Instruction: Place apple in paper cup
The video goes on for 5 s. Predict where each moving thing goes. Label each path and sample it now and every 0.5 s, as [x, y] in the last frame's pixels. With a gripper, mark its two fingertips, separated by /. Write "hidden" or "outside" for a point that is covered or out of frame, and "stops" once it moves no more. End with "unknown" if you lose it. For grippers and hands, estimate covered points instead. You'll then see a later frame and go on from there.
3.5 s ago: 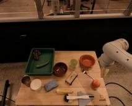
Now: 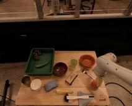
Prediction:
red apple: [96, 83] [96, 83] [95, 83] [96, 82] [95, 83] [94, 82] [93, 81] [92, 80] [91, 79] [90, 78] [89, 77]
robot's right gripper: [99, 86]/[93, 72] [98, 86]/[92, 73] [98, 86]/[93, 73] [99, 87]/[93, 74] [99, 88]/[93, 75] [99, 87]/[95, 78] [97, 83]/[97, 82] [95, 80]/[95, 79] [91, 77]/[91, 76] [88, 75]/[87, 74] [87, 75]/[87, 74]

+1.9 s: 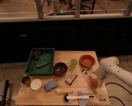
red apple: [95, 83] [94, 82] [93, 81] [92, 80] [91, 79] [90, 78] [89, 77] [88, 76] [87, 75] [86, 74] [83, 74]
robot's right gripper: [99, 88]/[93, 74] [99, 87]/[94, 77] [97, 83]/[97, 82] [96, 80]/[96, 80] [92, 77]/[92, 76] [88, 75]/[88, 74] [87, 75]/[87, 74] [86, 74]/[86, 74] [86, 74]/[85, 73] stops

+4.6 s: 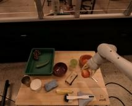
red apple: [86, 74] [82, 74] [79, 74] [76, 74] [72, 74] [69, 75] [66, 75] [62, 75] [59, 75] [56, 75] [52, 75]
robot's right gripper: [86, 73]/[85, 73] [86, 73]/[85, 72] [84, 73]/[84, 72] [82, 73]/[81, 72] [79, 73]/[79, 72] [73, 72]/[73, 72] [69, 73]/[68, 72] [64, 73]/[63, 72] [59, 73]/[59, 73] [55, 74]/[54, 73] [52, 74]/[51, 74]

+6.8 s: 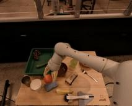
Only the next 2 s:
red apple: [48, 79] [47, 80] [46, 80] [43, 80] [40, 80]
robot's right gripper: [47, 78]/[46, 77] [46, 79]/[45, 78] [45, 79]/[45, 78] [42, 79]/[41, 79] [38, 79]/[37, 79]

